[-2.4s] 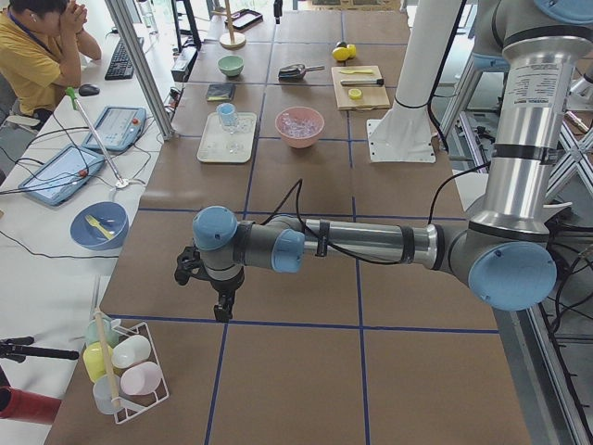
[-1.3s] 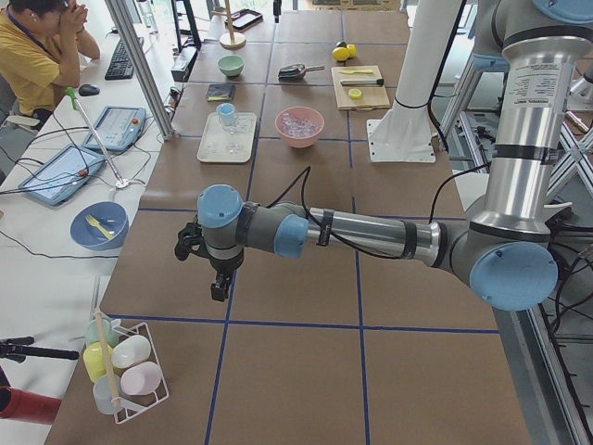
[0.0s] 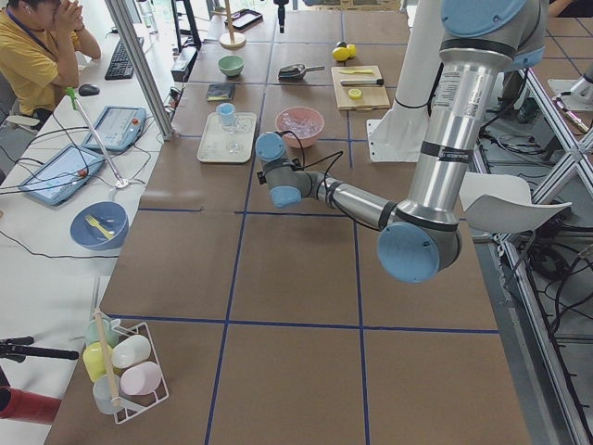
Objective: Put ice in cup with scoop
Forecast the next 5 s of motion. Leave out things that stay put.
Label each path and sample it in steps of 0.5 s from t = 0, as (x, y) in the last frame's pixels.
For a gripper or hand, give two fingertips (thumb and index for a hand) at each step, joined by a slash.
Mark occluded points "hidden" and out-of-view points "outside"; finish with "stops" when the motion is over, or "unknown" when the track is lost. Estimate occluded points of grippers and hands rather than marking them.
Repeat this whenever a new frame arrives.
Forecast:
hand on the left: (57, 11)/(68, 1) (55, 12)/(66, 1) (53, 13)/(64, 1) (51, 13)/(61, 1) (49, 13)/(59, 1) (42, 13)/(50, 1) (34, 14)/(40, 0) (34, 14)/(41, 0) (35, 14)/(42, 0) (31, 13)/(39, 0) (30, 13)/(35, 0)
hand on the right: (71, 12)/(76, 3) (69, 13)/(74, 3) (67, 14)/(72, 4) (65, 14)/(69, 3) (64, 13)/(67, 3) (59, 12)/(61, 2) (54, 11)/(55, 1) (54, 12)/(55, 1) (55, 12)/(56, 1) (52, 11)/(52, 1) (51, 11)/(49, 1)
robot's left gripper: (272, 180)/(294, 172) (290, 158)/(312, 154) (289, 155)/(311, 152) (289, 155)/(310, 152) stops
robot's right gripper: (286, 34)/(286, 27) (295, 44)/(294, 38) (308, 55)/(308, 48) (320, 66)/(321, 56) (322, 71)/(323, 61) (319, 77)/(321, 68) (318, 78)/(319, 71) (318, 73)/(319, 71) (318, 68)/(318, 66) (312, 76)/(311, 73) (317, 72)/(315, 69)

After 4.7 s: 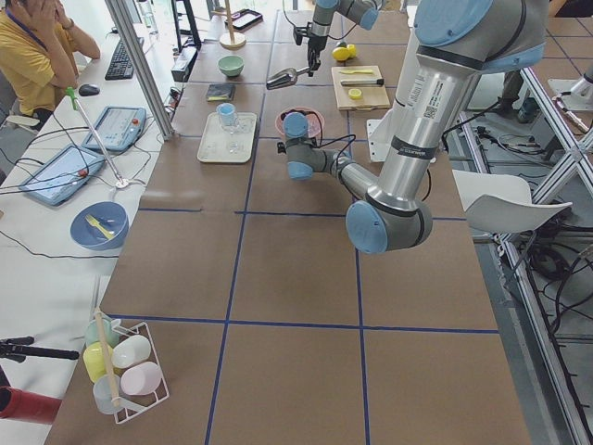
metal scoop: (285, 78) (293, 82) (301, 86) (309, 90) (309, 92) (308, 95) (307, 99) (306, 106) (306, 111) stops
robot's right gripper: (312, 76)/(312, 74) (320, 71)/(317, 68) (328, 67)/(324, 65) (328, 67)/(323, 65) (326, 69)/(321, 67) (324, 72)/(319, 70) (322, 76)/(318, 74) (321, 83)/(317, 81) (320, 91)/(315, 90) stops

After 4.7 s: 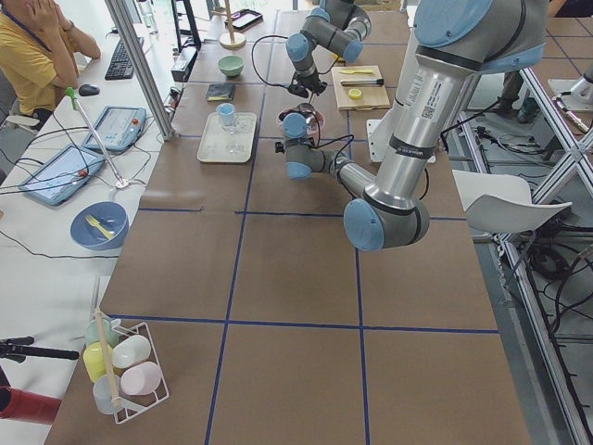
metal scoop: (306, 113) (307, 113) (308, 113) (310, 113) (310, 109) (310, 106) (311, 102) (310, 99) (306, 97) (303, 95) (292, 92)
hand on the left: (31, 14)/(28, 2) (31, 14)/(29, 2) (32, 14)/(30, 2) (33, 14)/(32, 2) (35, 14)/(37, 2) (38, 14)/(42, 3) (40, 15)/(44, 4) (40, 17)/(43, 5) (38, 16)/(41, 5) (36, 16)/(39, 5) (32, 16)/(35, 5)
hand on the right: (49, 11)/(45, 1) (50, 11)/(47, 1) (50, 12)/(48, 1) (51, 12)/(50, 1) (54, 12)/(53, 1) (57, 12)/(57, 1) stops

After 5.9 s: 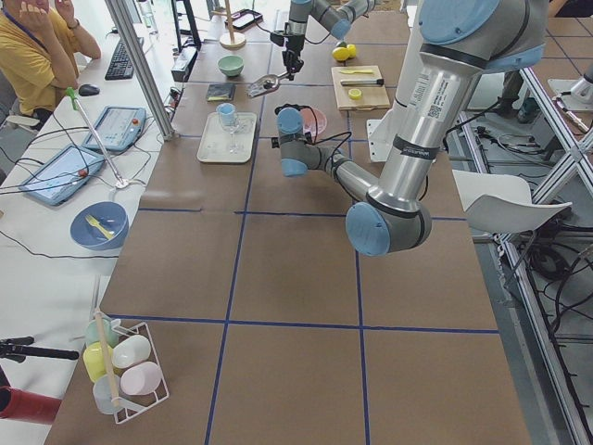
metal scoop: (266, 84) (253, 84) (246, 84) (246, 85) (246, 83) (250, 77) (254, 71) (260, 63) (273, 50) (283, 46) (287, 54)
hand on the right: (57, 8)/(59, 0) (52, 8)/(53, 0) (52, 8)/(53, 0) (54, 9)/(57, 0) (55, 9)/(57, 0) (53, 10)/(54, 0) (50, 11)/(48, 1) stops
robot's left gripper: (281, 146)/(303, 143) (282, 148)/(304, 145) (283, 147)/(305, 144) (283, 147)/(305, 144) (283, 146)/(305, 143) (283, 146)/(305, 143) (282, 147)/(304, 144) (275, 153)/(297, 150) (259, 174)/(283, 171) (242, 200)/(267, 194) (230, 221)/(255, 211)
robot's right gripper: (292, 81)/(290, 79) (279, 80)/(278, 78) (277, 78)/(275, 76) (272, 75)/(270, 73) (273, 70)/(271, 67) (272, 66)/(270, 64) (275, 63)/(273, 61) (286, 54)/(285, 52) (299, 47)/(299, 45) (307, 47)/(307, 45) (313, 57)/(313, 55)

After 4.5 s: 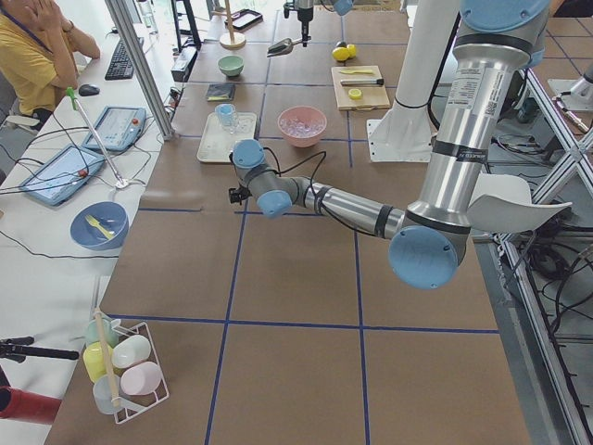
metal scoop: (284, 46) (287, 54) (291, 61) (294, 69) stops
hand on the left: (31, 14)/(31, 2) (31, 14)/(32, 2) (31, 14)/(34, 2) (31, 15)/(36, 2) (39, 14)/(44, 2) (47, 14)/(53, 1) (54, 13)/(60, 1) (40, 13)/(44, 1) (35, 14)/(39, 1) stops
hand on the right: (50, 12)/(47, 2) (50, 12)/(48, 2) (51, 13)/(49, 2) (51, 13)/(50, 2) (56, 13)/(57, 2) (62, 13)/(64, 2) (67, 13)/(69, 2) (56, 13)/(57, 2) (52, 13)/(53, 2) stops
robot's left gripper: (242, 201)/(267, 195) (230, 222)/(255, 211) (224, 233)/(247, 220) (224, 237)/(247, 223) (223, 233)/(247, 220) (226, 231)/(249, 217) (220, 242)/(243, 224) (224, 292)/(243, 265) (244, 306)/(257, 274) (240, 315)/(254, 283) (233, 322)/(249, 290)
robot's right gripper: (307, 47)/(308, 45) (313, 57)/(313, 55) (317, 67)/(317, 65) (318, 71)/(318, 68) (318, 72)/(318, 70) (317, 76)/(318, 68) (311, 65)/(312, 56) (297, 33)/(297, 24) (289, 14)/(288, 6) (288, 16)/(286, 9) (285, 18)/(283, 10)

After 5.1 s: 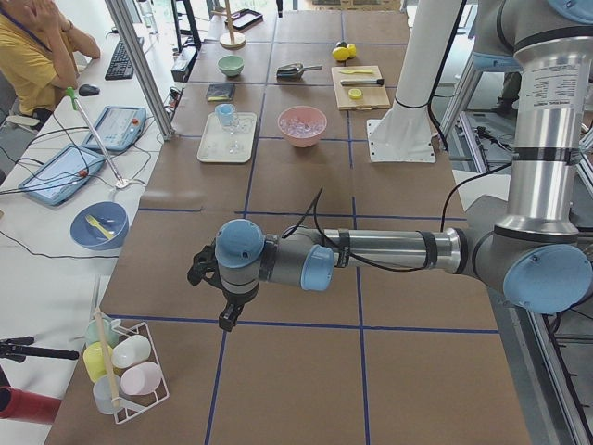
hand on the left: (33, 14)/(37, 1) (42, 13)/(47, 1) (51, 11)/(58, 0) (54, 33)/(61, 27) (56, 63)/(62, 62) (59, 87)/(65, 91) (65, 87)/(72, 94) stops
hand on the right: (51, 13)/(50, 2) (57, 12)/(59, 1) (63, 11)/(67, 0) (64, 27)/(66, 21) (64, 49)/(62, 50) (63, 66)/(59, 74) stops

